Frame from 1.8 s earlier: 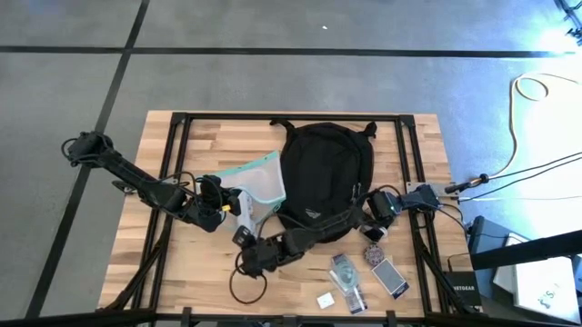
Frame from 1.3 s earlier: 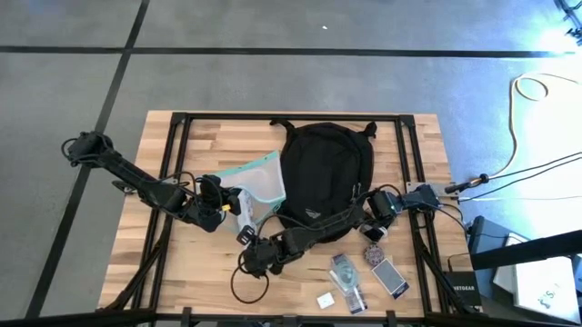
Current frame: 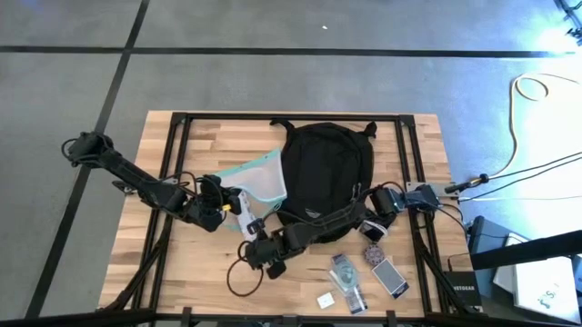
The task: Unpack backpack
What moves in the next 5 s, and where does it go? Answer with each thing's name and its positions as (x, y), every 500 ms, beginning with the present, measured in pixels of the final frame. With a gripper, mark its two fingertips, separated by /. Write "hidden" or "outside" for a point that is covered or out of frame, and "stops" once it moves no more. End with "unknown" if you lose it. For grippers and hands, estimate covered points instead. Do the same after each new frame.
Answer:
white mesh pouch with teal trim: (248, 188) (246, 187) (239, 184) (235, 185) (233, 192) (230, 195) (227, 196) (226, 200) (232, 217) (240, 211) (242, 215)
robot's left gripper: (242, 187)/(242, 187) (243, 194)/(243, 194) (245, 199)/(245, 199) (244, 199)/(245, 199) (246, 199)/(246, 199) (252, 204)/(252, 204) (251, 204)/(251, 204) (251, 205)/(251, 205) (255, 211)/(255, 211) (256, 214)/(256, 214) (256, 219)/(256, 219)
robot's right gripper: (254, 251)/(254, 251) (253, 242)/(253, 242) (259, 224)/(259, 224) (265, 208)/(265, 208) (266, 197)/(266, 197) (265, 197)/(265, 197) (259, 195)/(259, 195) (259, 196)/(259, 196) (257, 196)/(257, 196) (259, 197)/(259, 197) (270, 222)/(270, 222)

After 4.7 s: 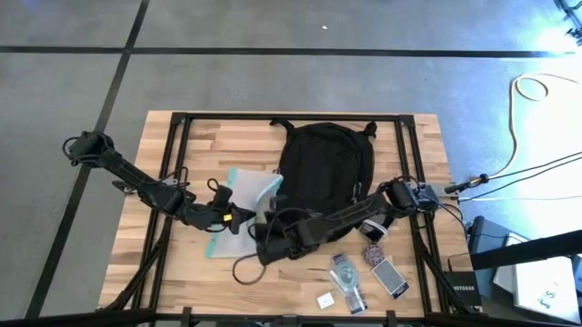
white mesh pouch with teal trim: (242, 213) (243, 217) (246, 219) (247, 221) (247, 222) (246, 224) (246, 224) (246, 224) (245, 222) (240, 217) (244, 222)
clear pack with pale teal item: (344, 273) (344, 273) hidden hidden hidden (346, 267) (334, 259) (279, 232) hidden hidden hidden
robot's left gripper: (256, 214)/(256, 214) (256, 219)/(256, 220) (257, 220)/(257, 220) (256, 223)/(256, 223) (254, 225)/(254, 225) (252, 229)/(252, 229) (252, 229)/(252, 229) stops
robot's right gripper: (266, 210)/(266, 210) (279, 231)/(279, 231) (324, 269)/(327, 259) (342, 291)/(348, 272) (343, 280)/(346, 269) (344, 269)/(345, 266) (325, 262)/(325, 262) (277, 238)/(277, 238) (245, 238)/(245, 238) (238, 235)/(238, 234) (242, 260)/(240, 241)

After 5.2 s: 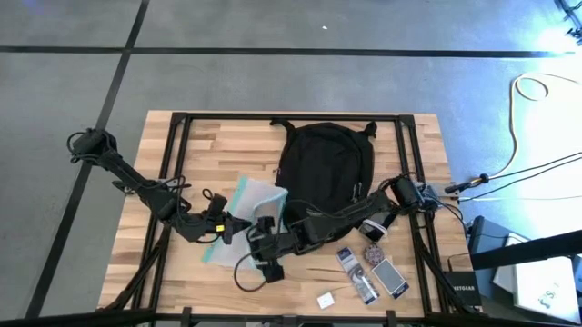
robot's right gripper: (253, 265)/(250, 239) (283, 274)/(280, 249) (324, 306)/(316, 281) (324, 309)/(317, 284) (327, 315)/(319, 291) (330, 310)/(323, 289) (327, 303)/(323, 292) (323, 306)/(319, 295) (303, 267)/(299, 257) (270, 227)/(269, 216) (253, 241)/(254, 230)

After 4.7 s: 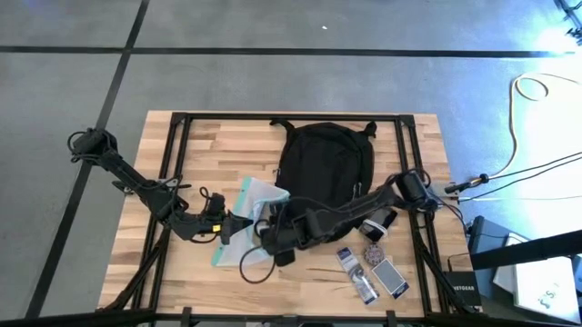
robot's right gripper: (268, 234)/(267, 224) (249, 246)/(250, 235) (252, 262)/(250, 243) (299, 260)/(299, 242) (353, 275)/(354, 257) (369, 273)/(374, 257) (369, 267)/(376, 251) (359, 264)/(370, 243) (356, 262)/(367, 241) (360, 265)/(369, 245) (359, 265)/(365, 249)

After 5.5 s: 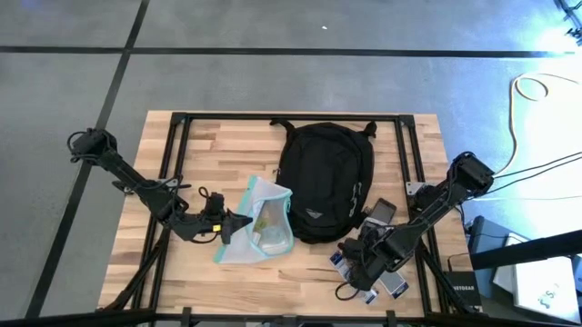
robot's right gripper: (350, 269)/(354, 252) (311, 262)/(313, 244) (264, 254)/(264, 234) (266, 236)/(267, 217) (263, 228)/(265, 209) (259, 229)/(263, 204) (270, 259)/(269, 234) (331, 279)/(338, 254) (341, 282)/(349, 260) (344, 275)/(353, 254) (351, 280)/(362, 259)

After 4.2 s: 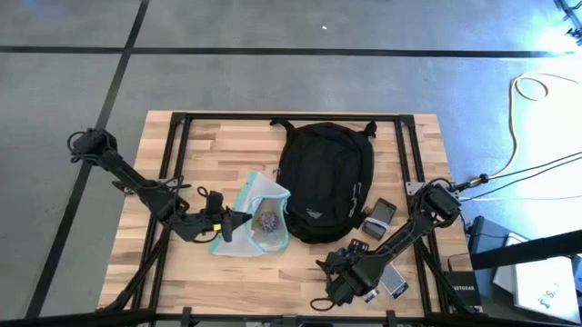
long blister pack with blue label: (354, 277) (357, 274) (360, 271) (363, 268) (364, 266) (365, 264) (366, 262) (367, 260) (367, 258) (366, 259) (360, 261)
robot's right gripper: (342, 279)/(350, 258) (349, 275)/(358, 254) (350, 281)/(361, 261) (353, 276)/(366, 260) (356, 277)/(367, 261) (354, 276)/(364, 263) (355, 273)/(365, 260) (357, 267)/(367, 253) (358, 265)/(368, 251) (358, 265)/(367, 252) (356, 265)/(363, 253)

